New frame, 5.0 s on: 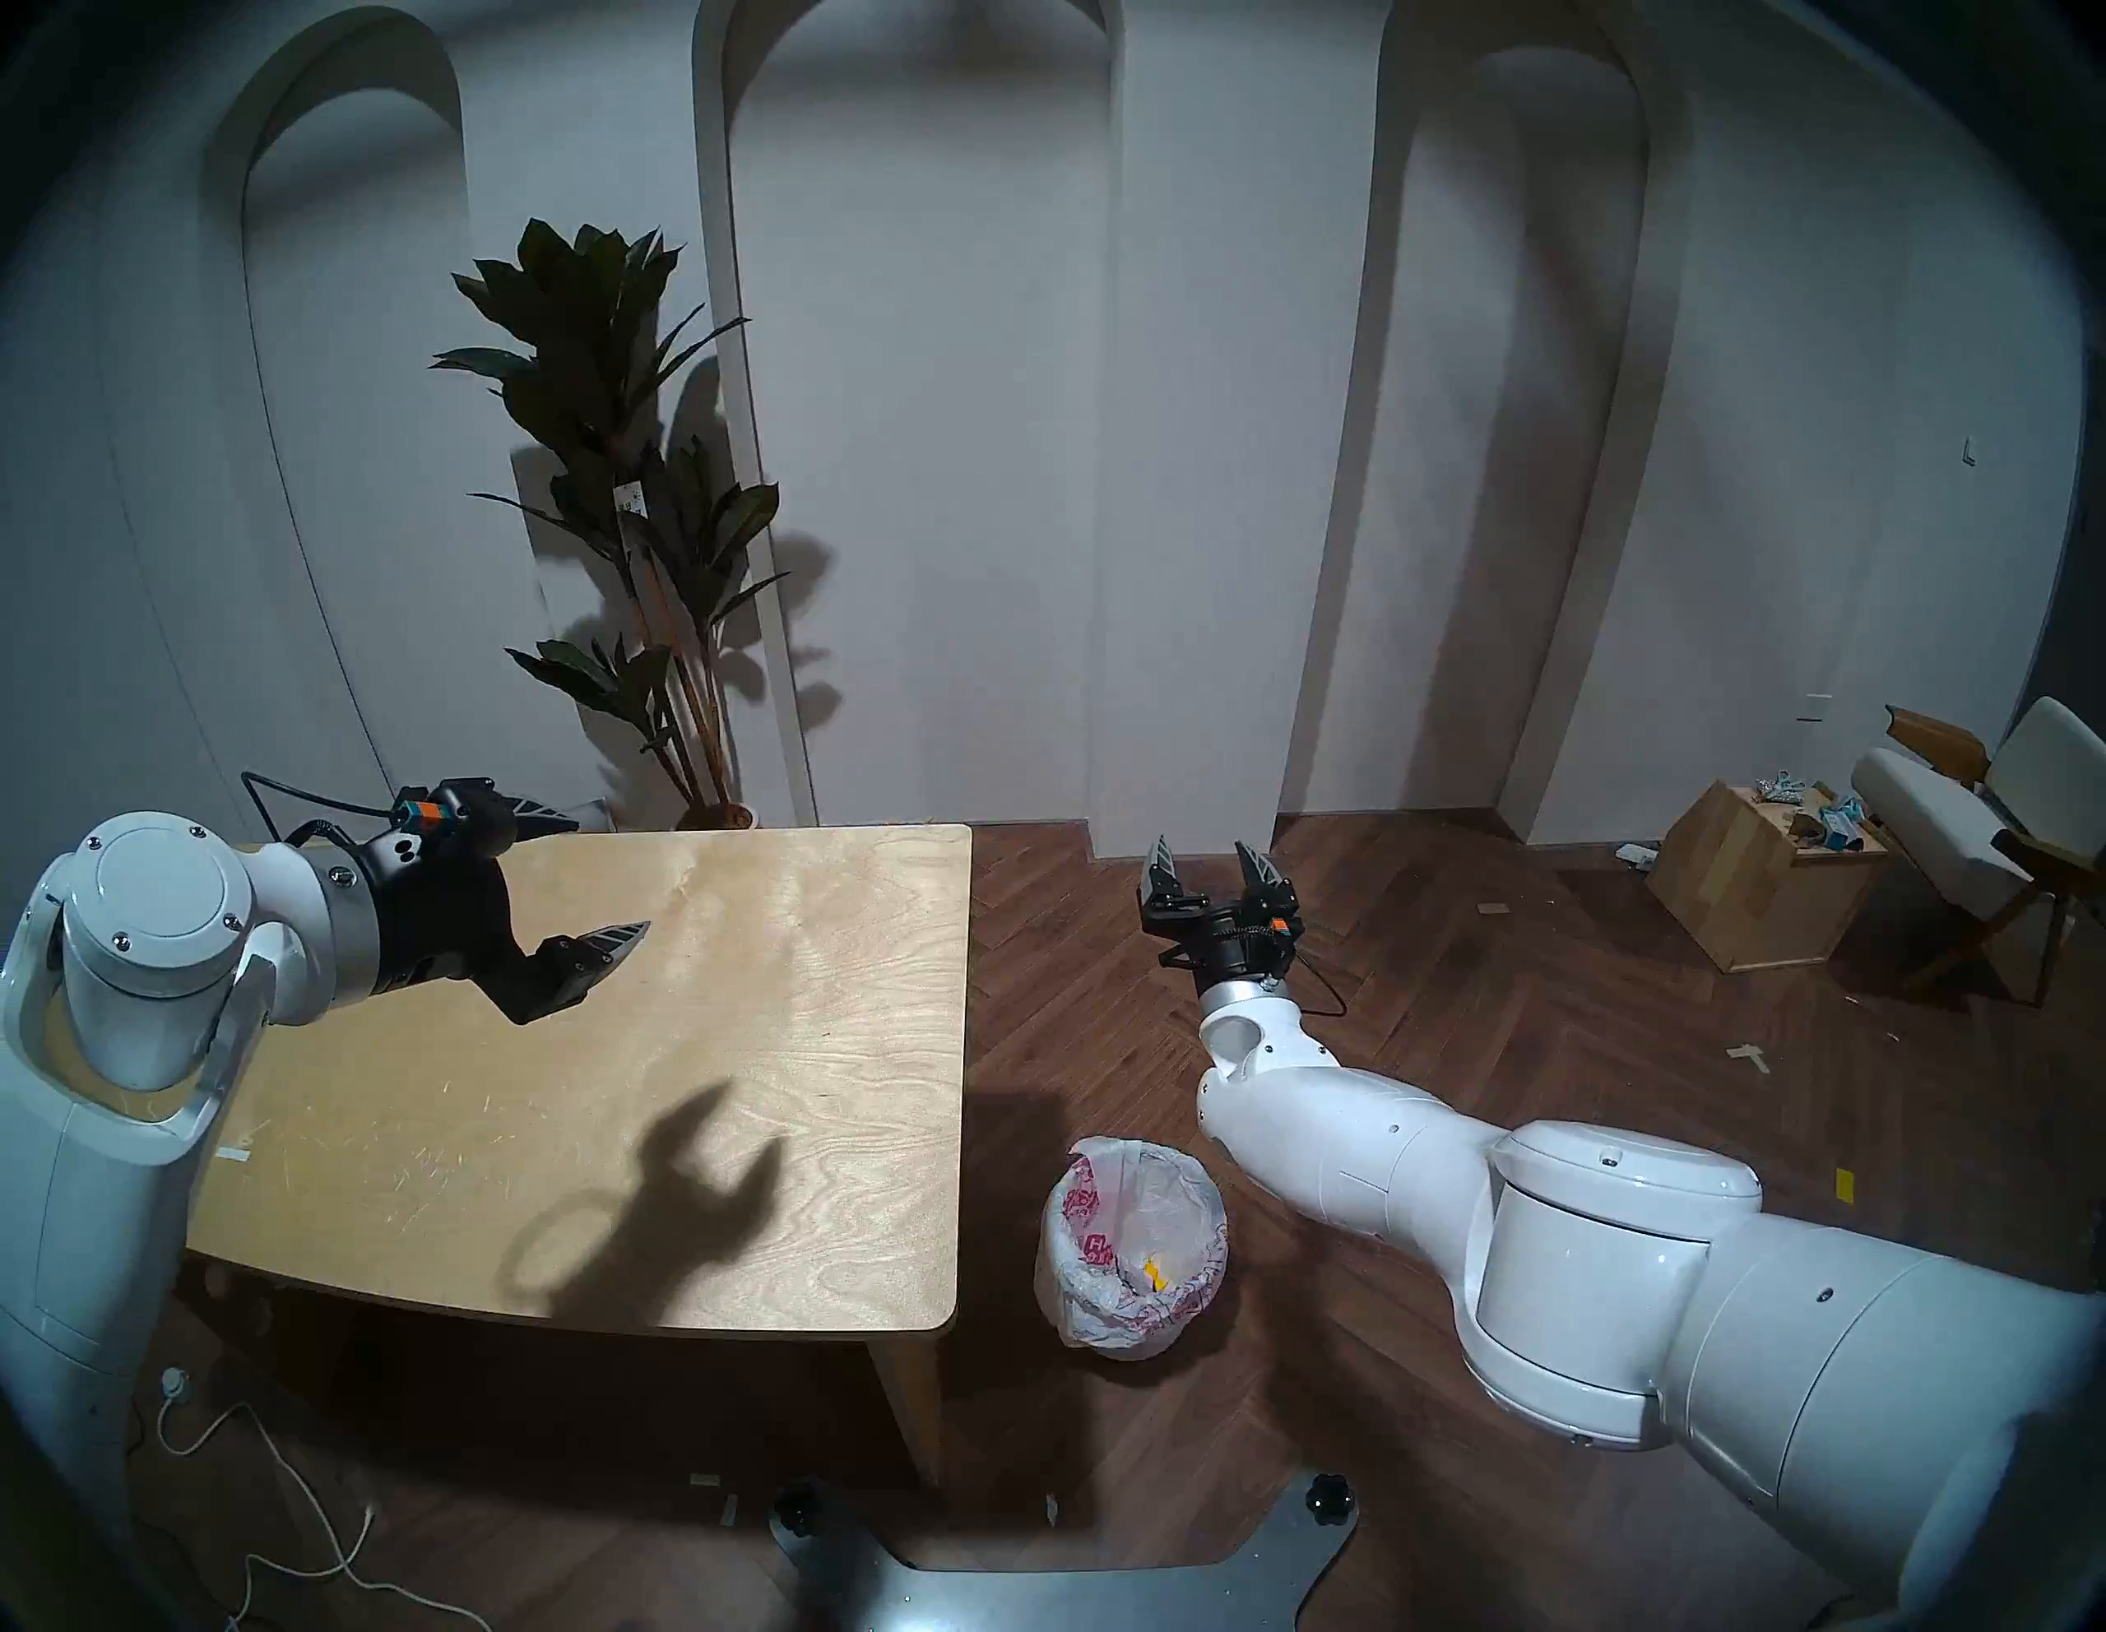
robot's left gripper: (567, 836)/(634, 930) (576, 812)/(645, 905) (602, 787)/(671, 881) (633, 774)/(701, 869) (658, 767)/(727, 861) (650, 765)/(721, 852) (598, 746)/(674, 824) (577, 732)/(655, 804) (583, 719)/(663, 787) stops
robot's right gripper: (1220, 841)/(1146, 833) (1190, 833)/(1117, 825) (1192, 822)/(1119, 814) (1202, 814)/(1131, 807) (1203, 815)/(1132, 808) (1191, 819)/(1121, 812) (1173, 822)/(1103, 815) (1167, 825)/(1098, 818) (1169, 829)/(1101, 823) (1171, 834)/(1104, 829) (1165, 845)/(1098, 841)

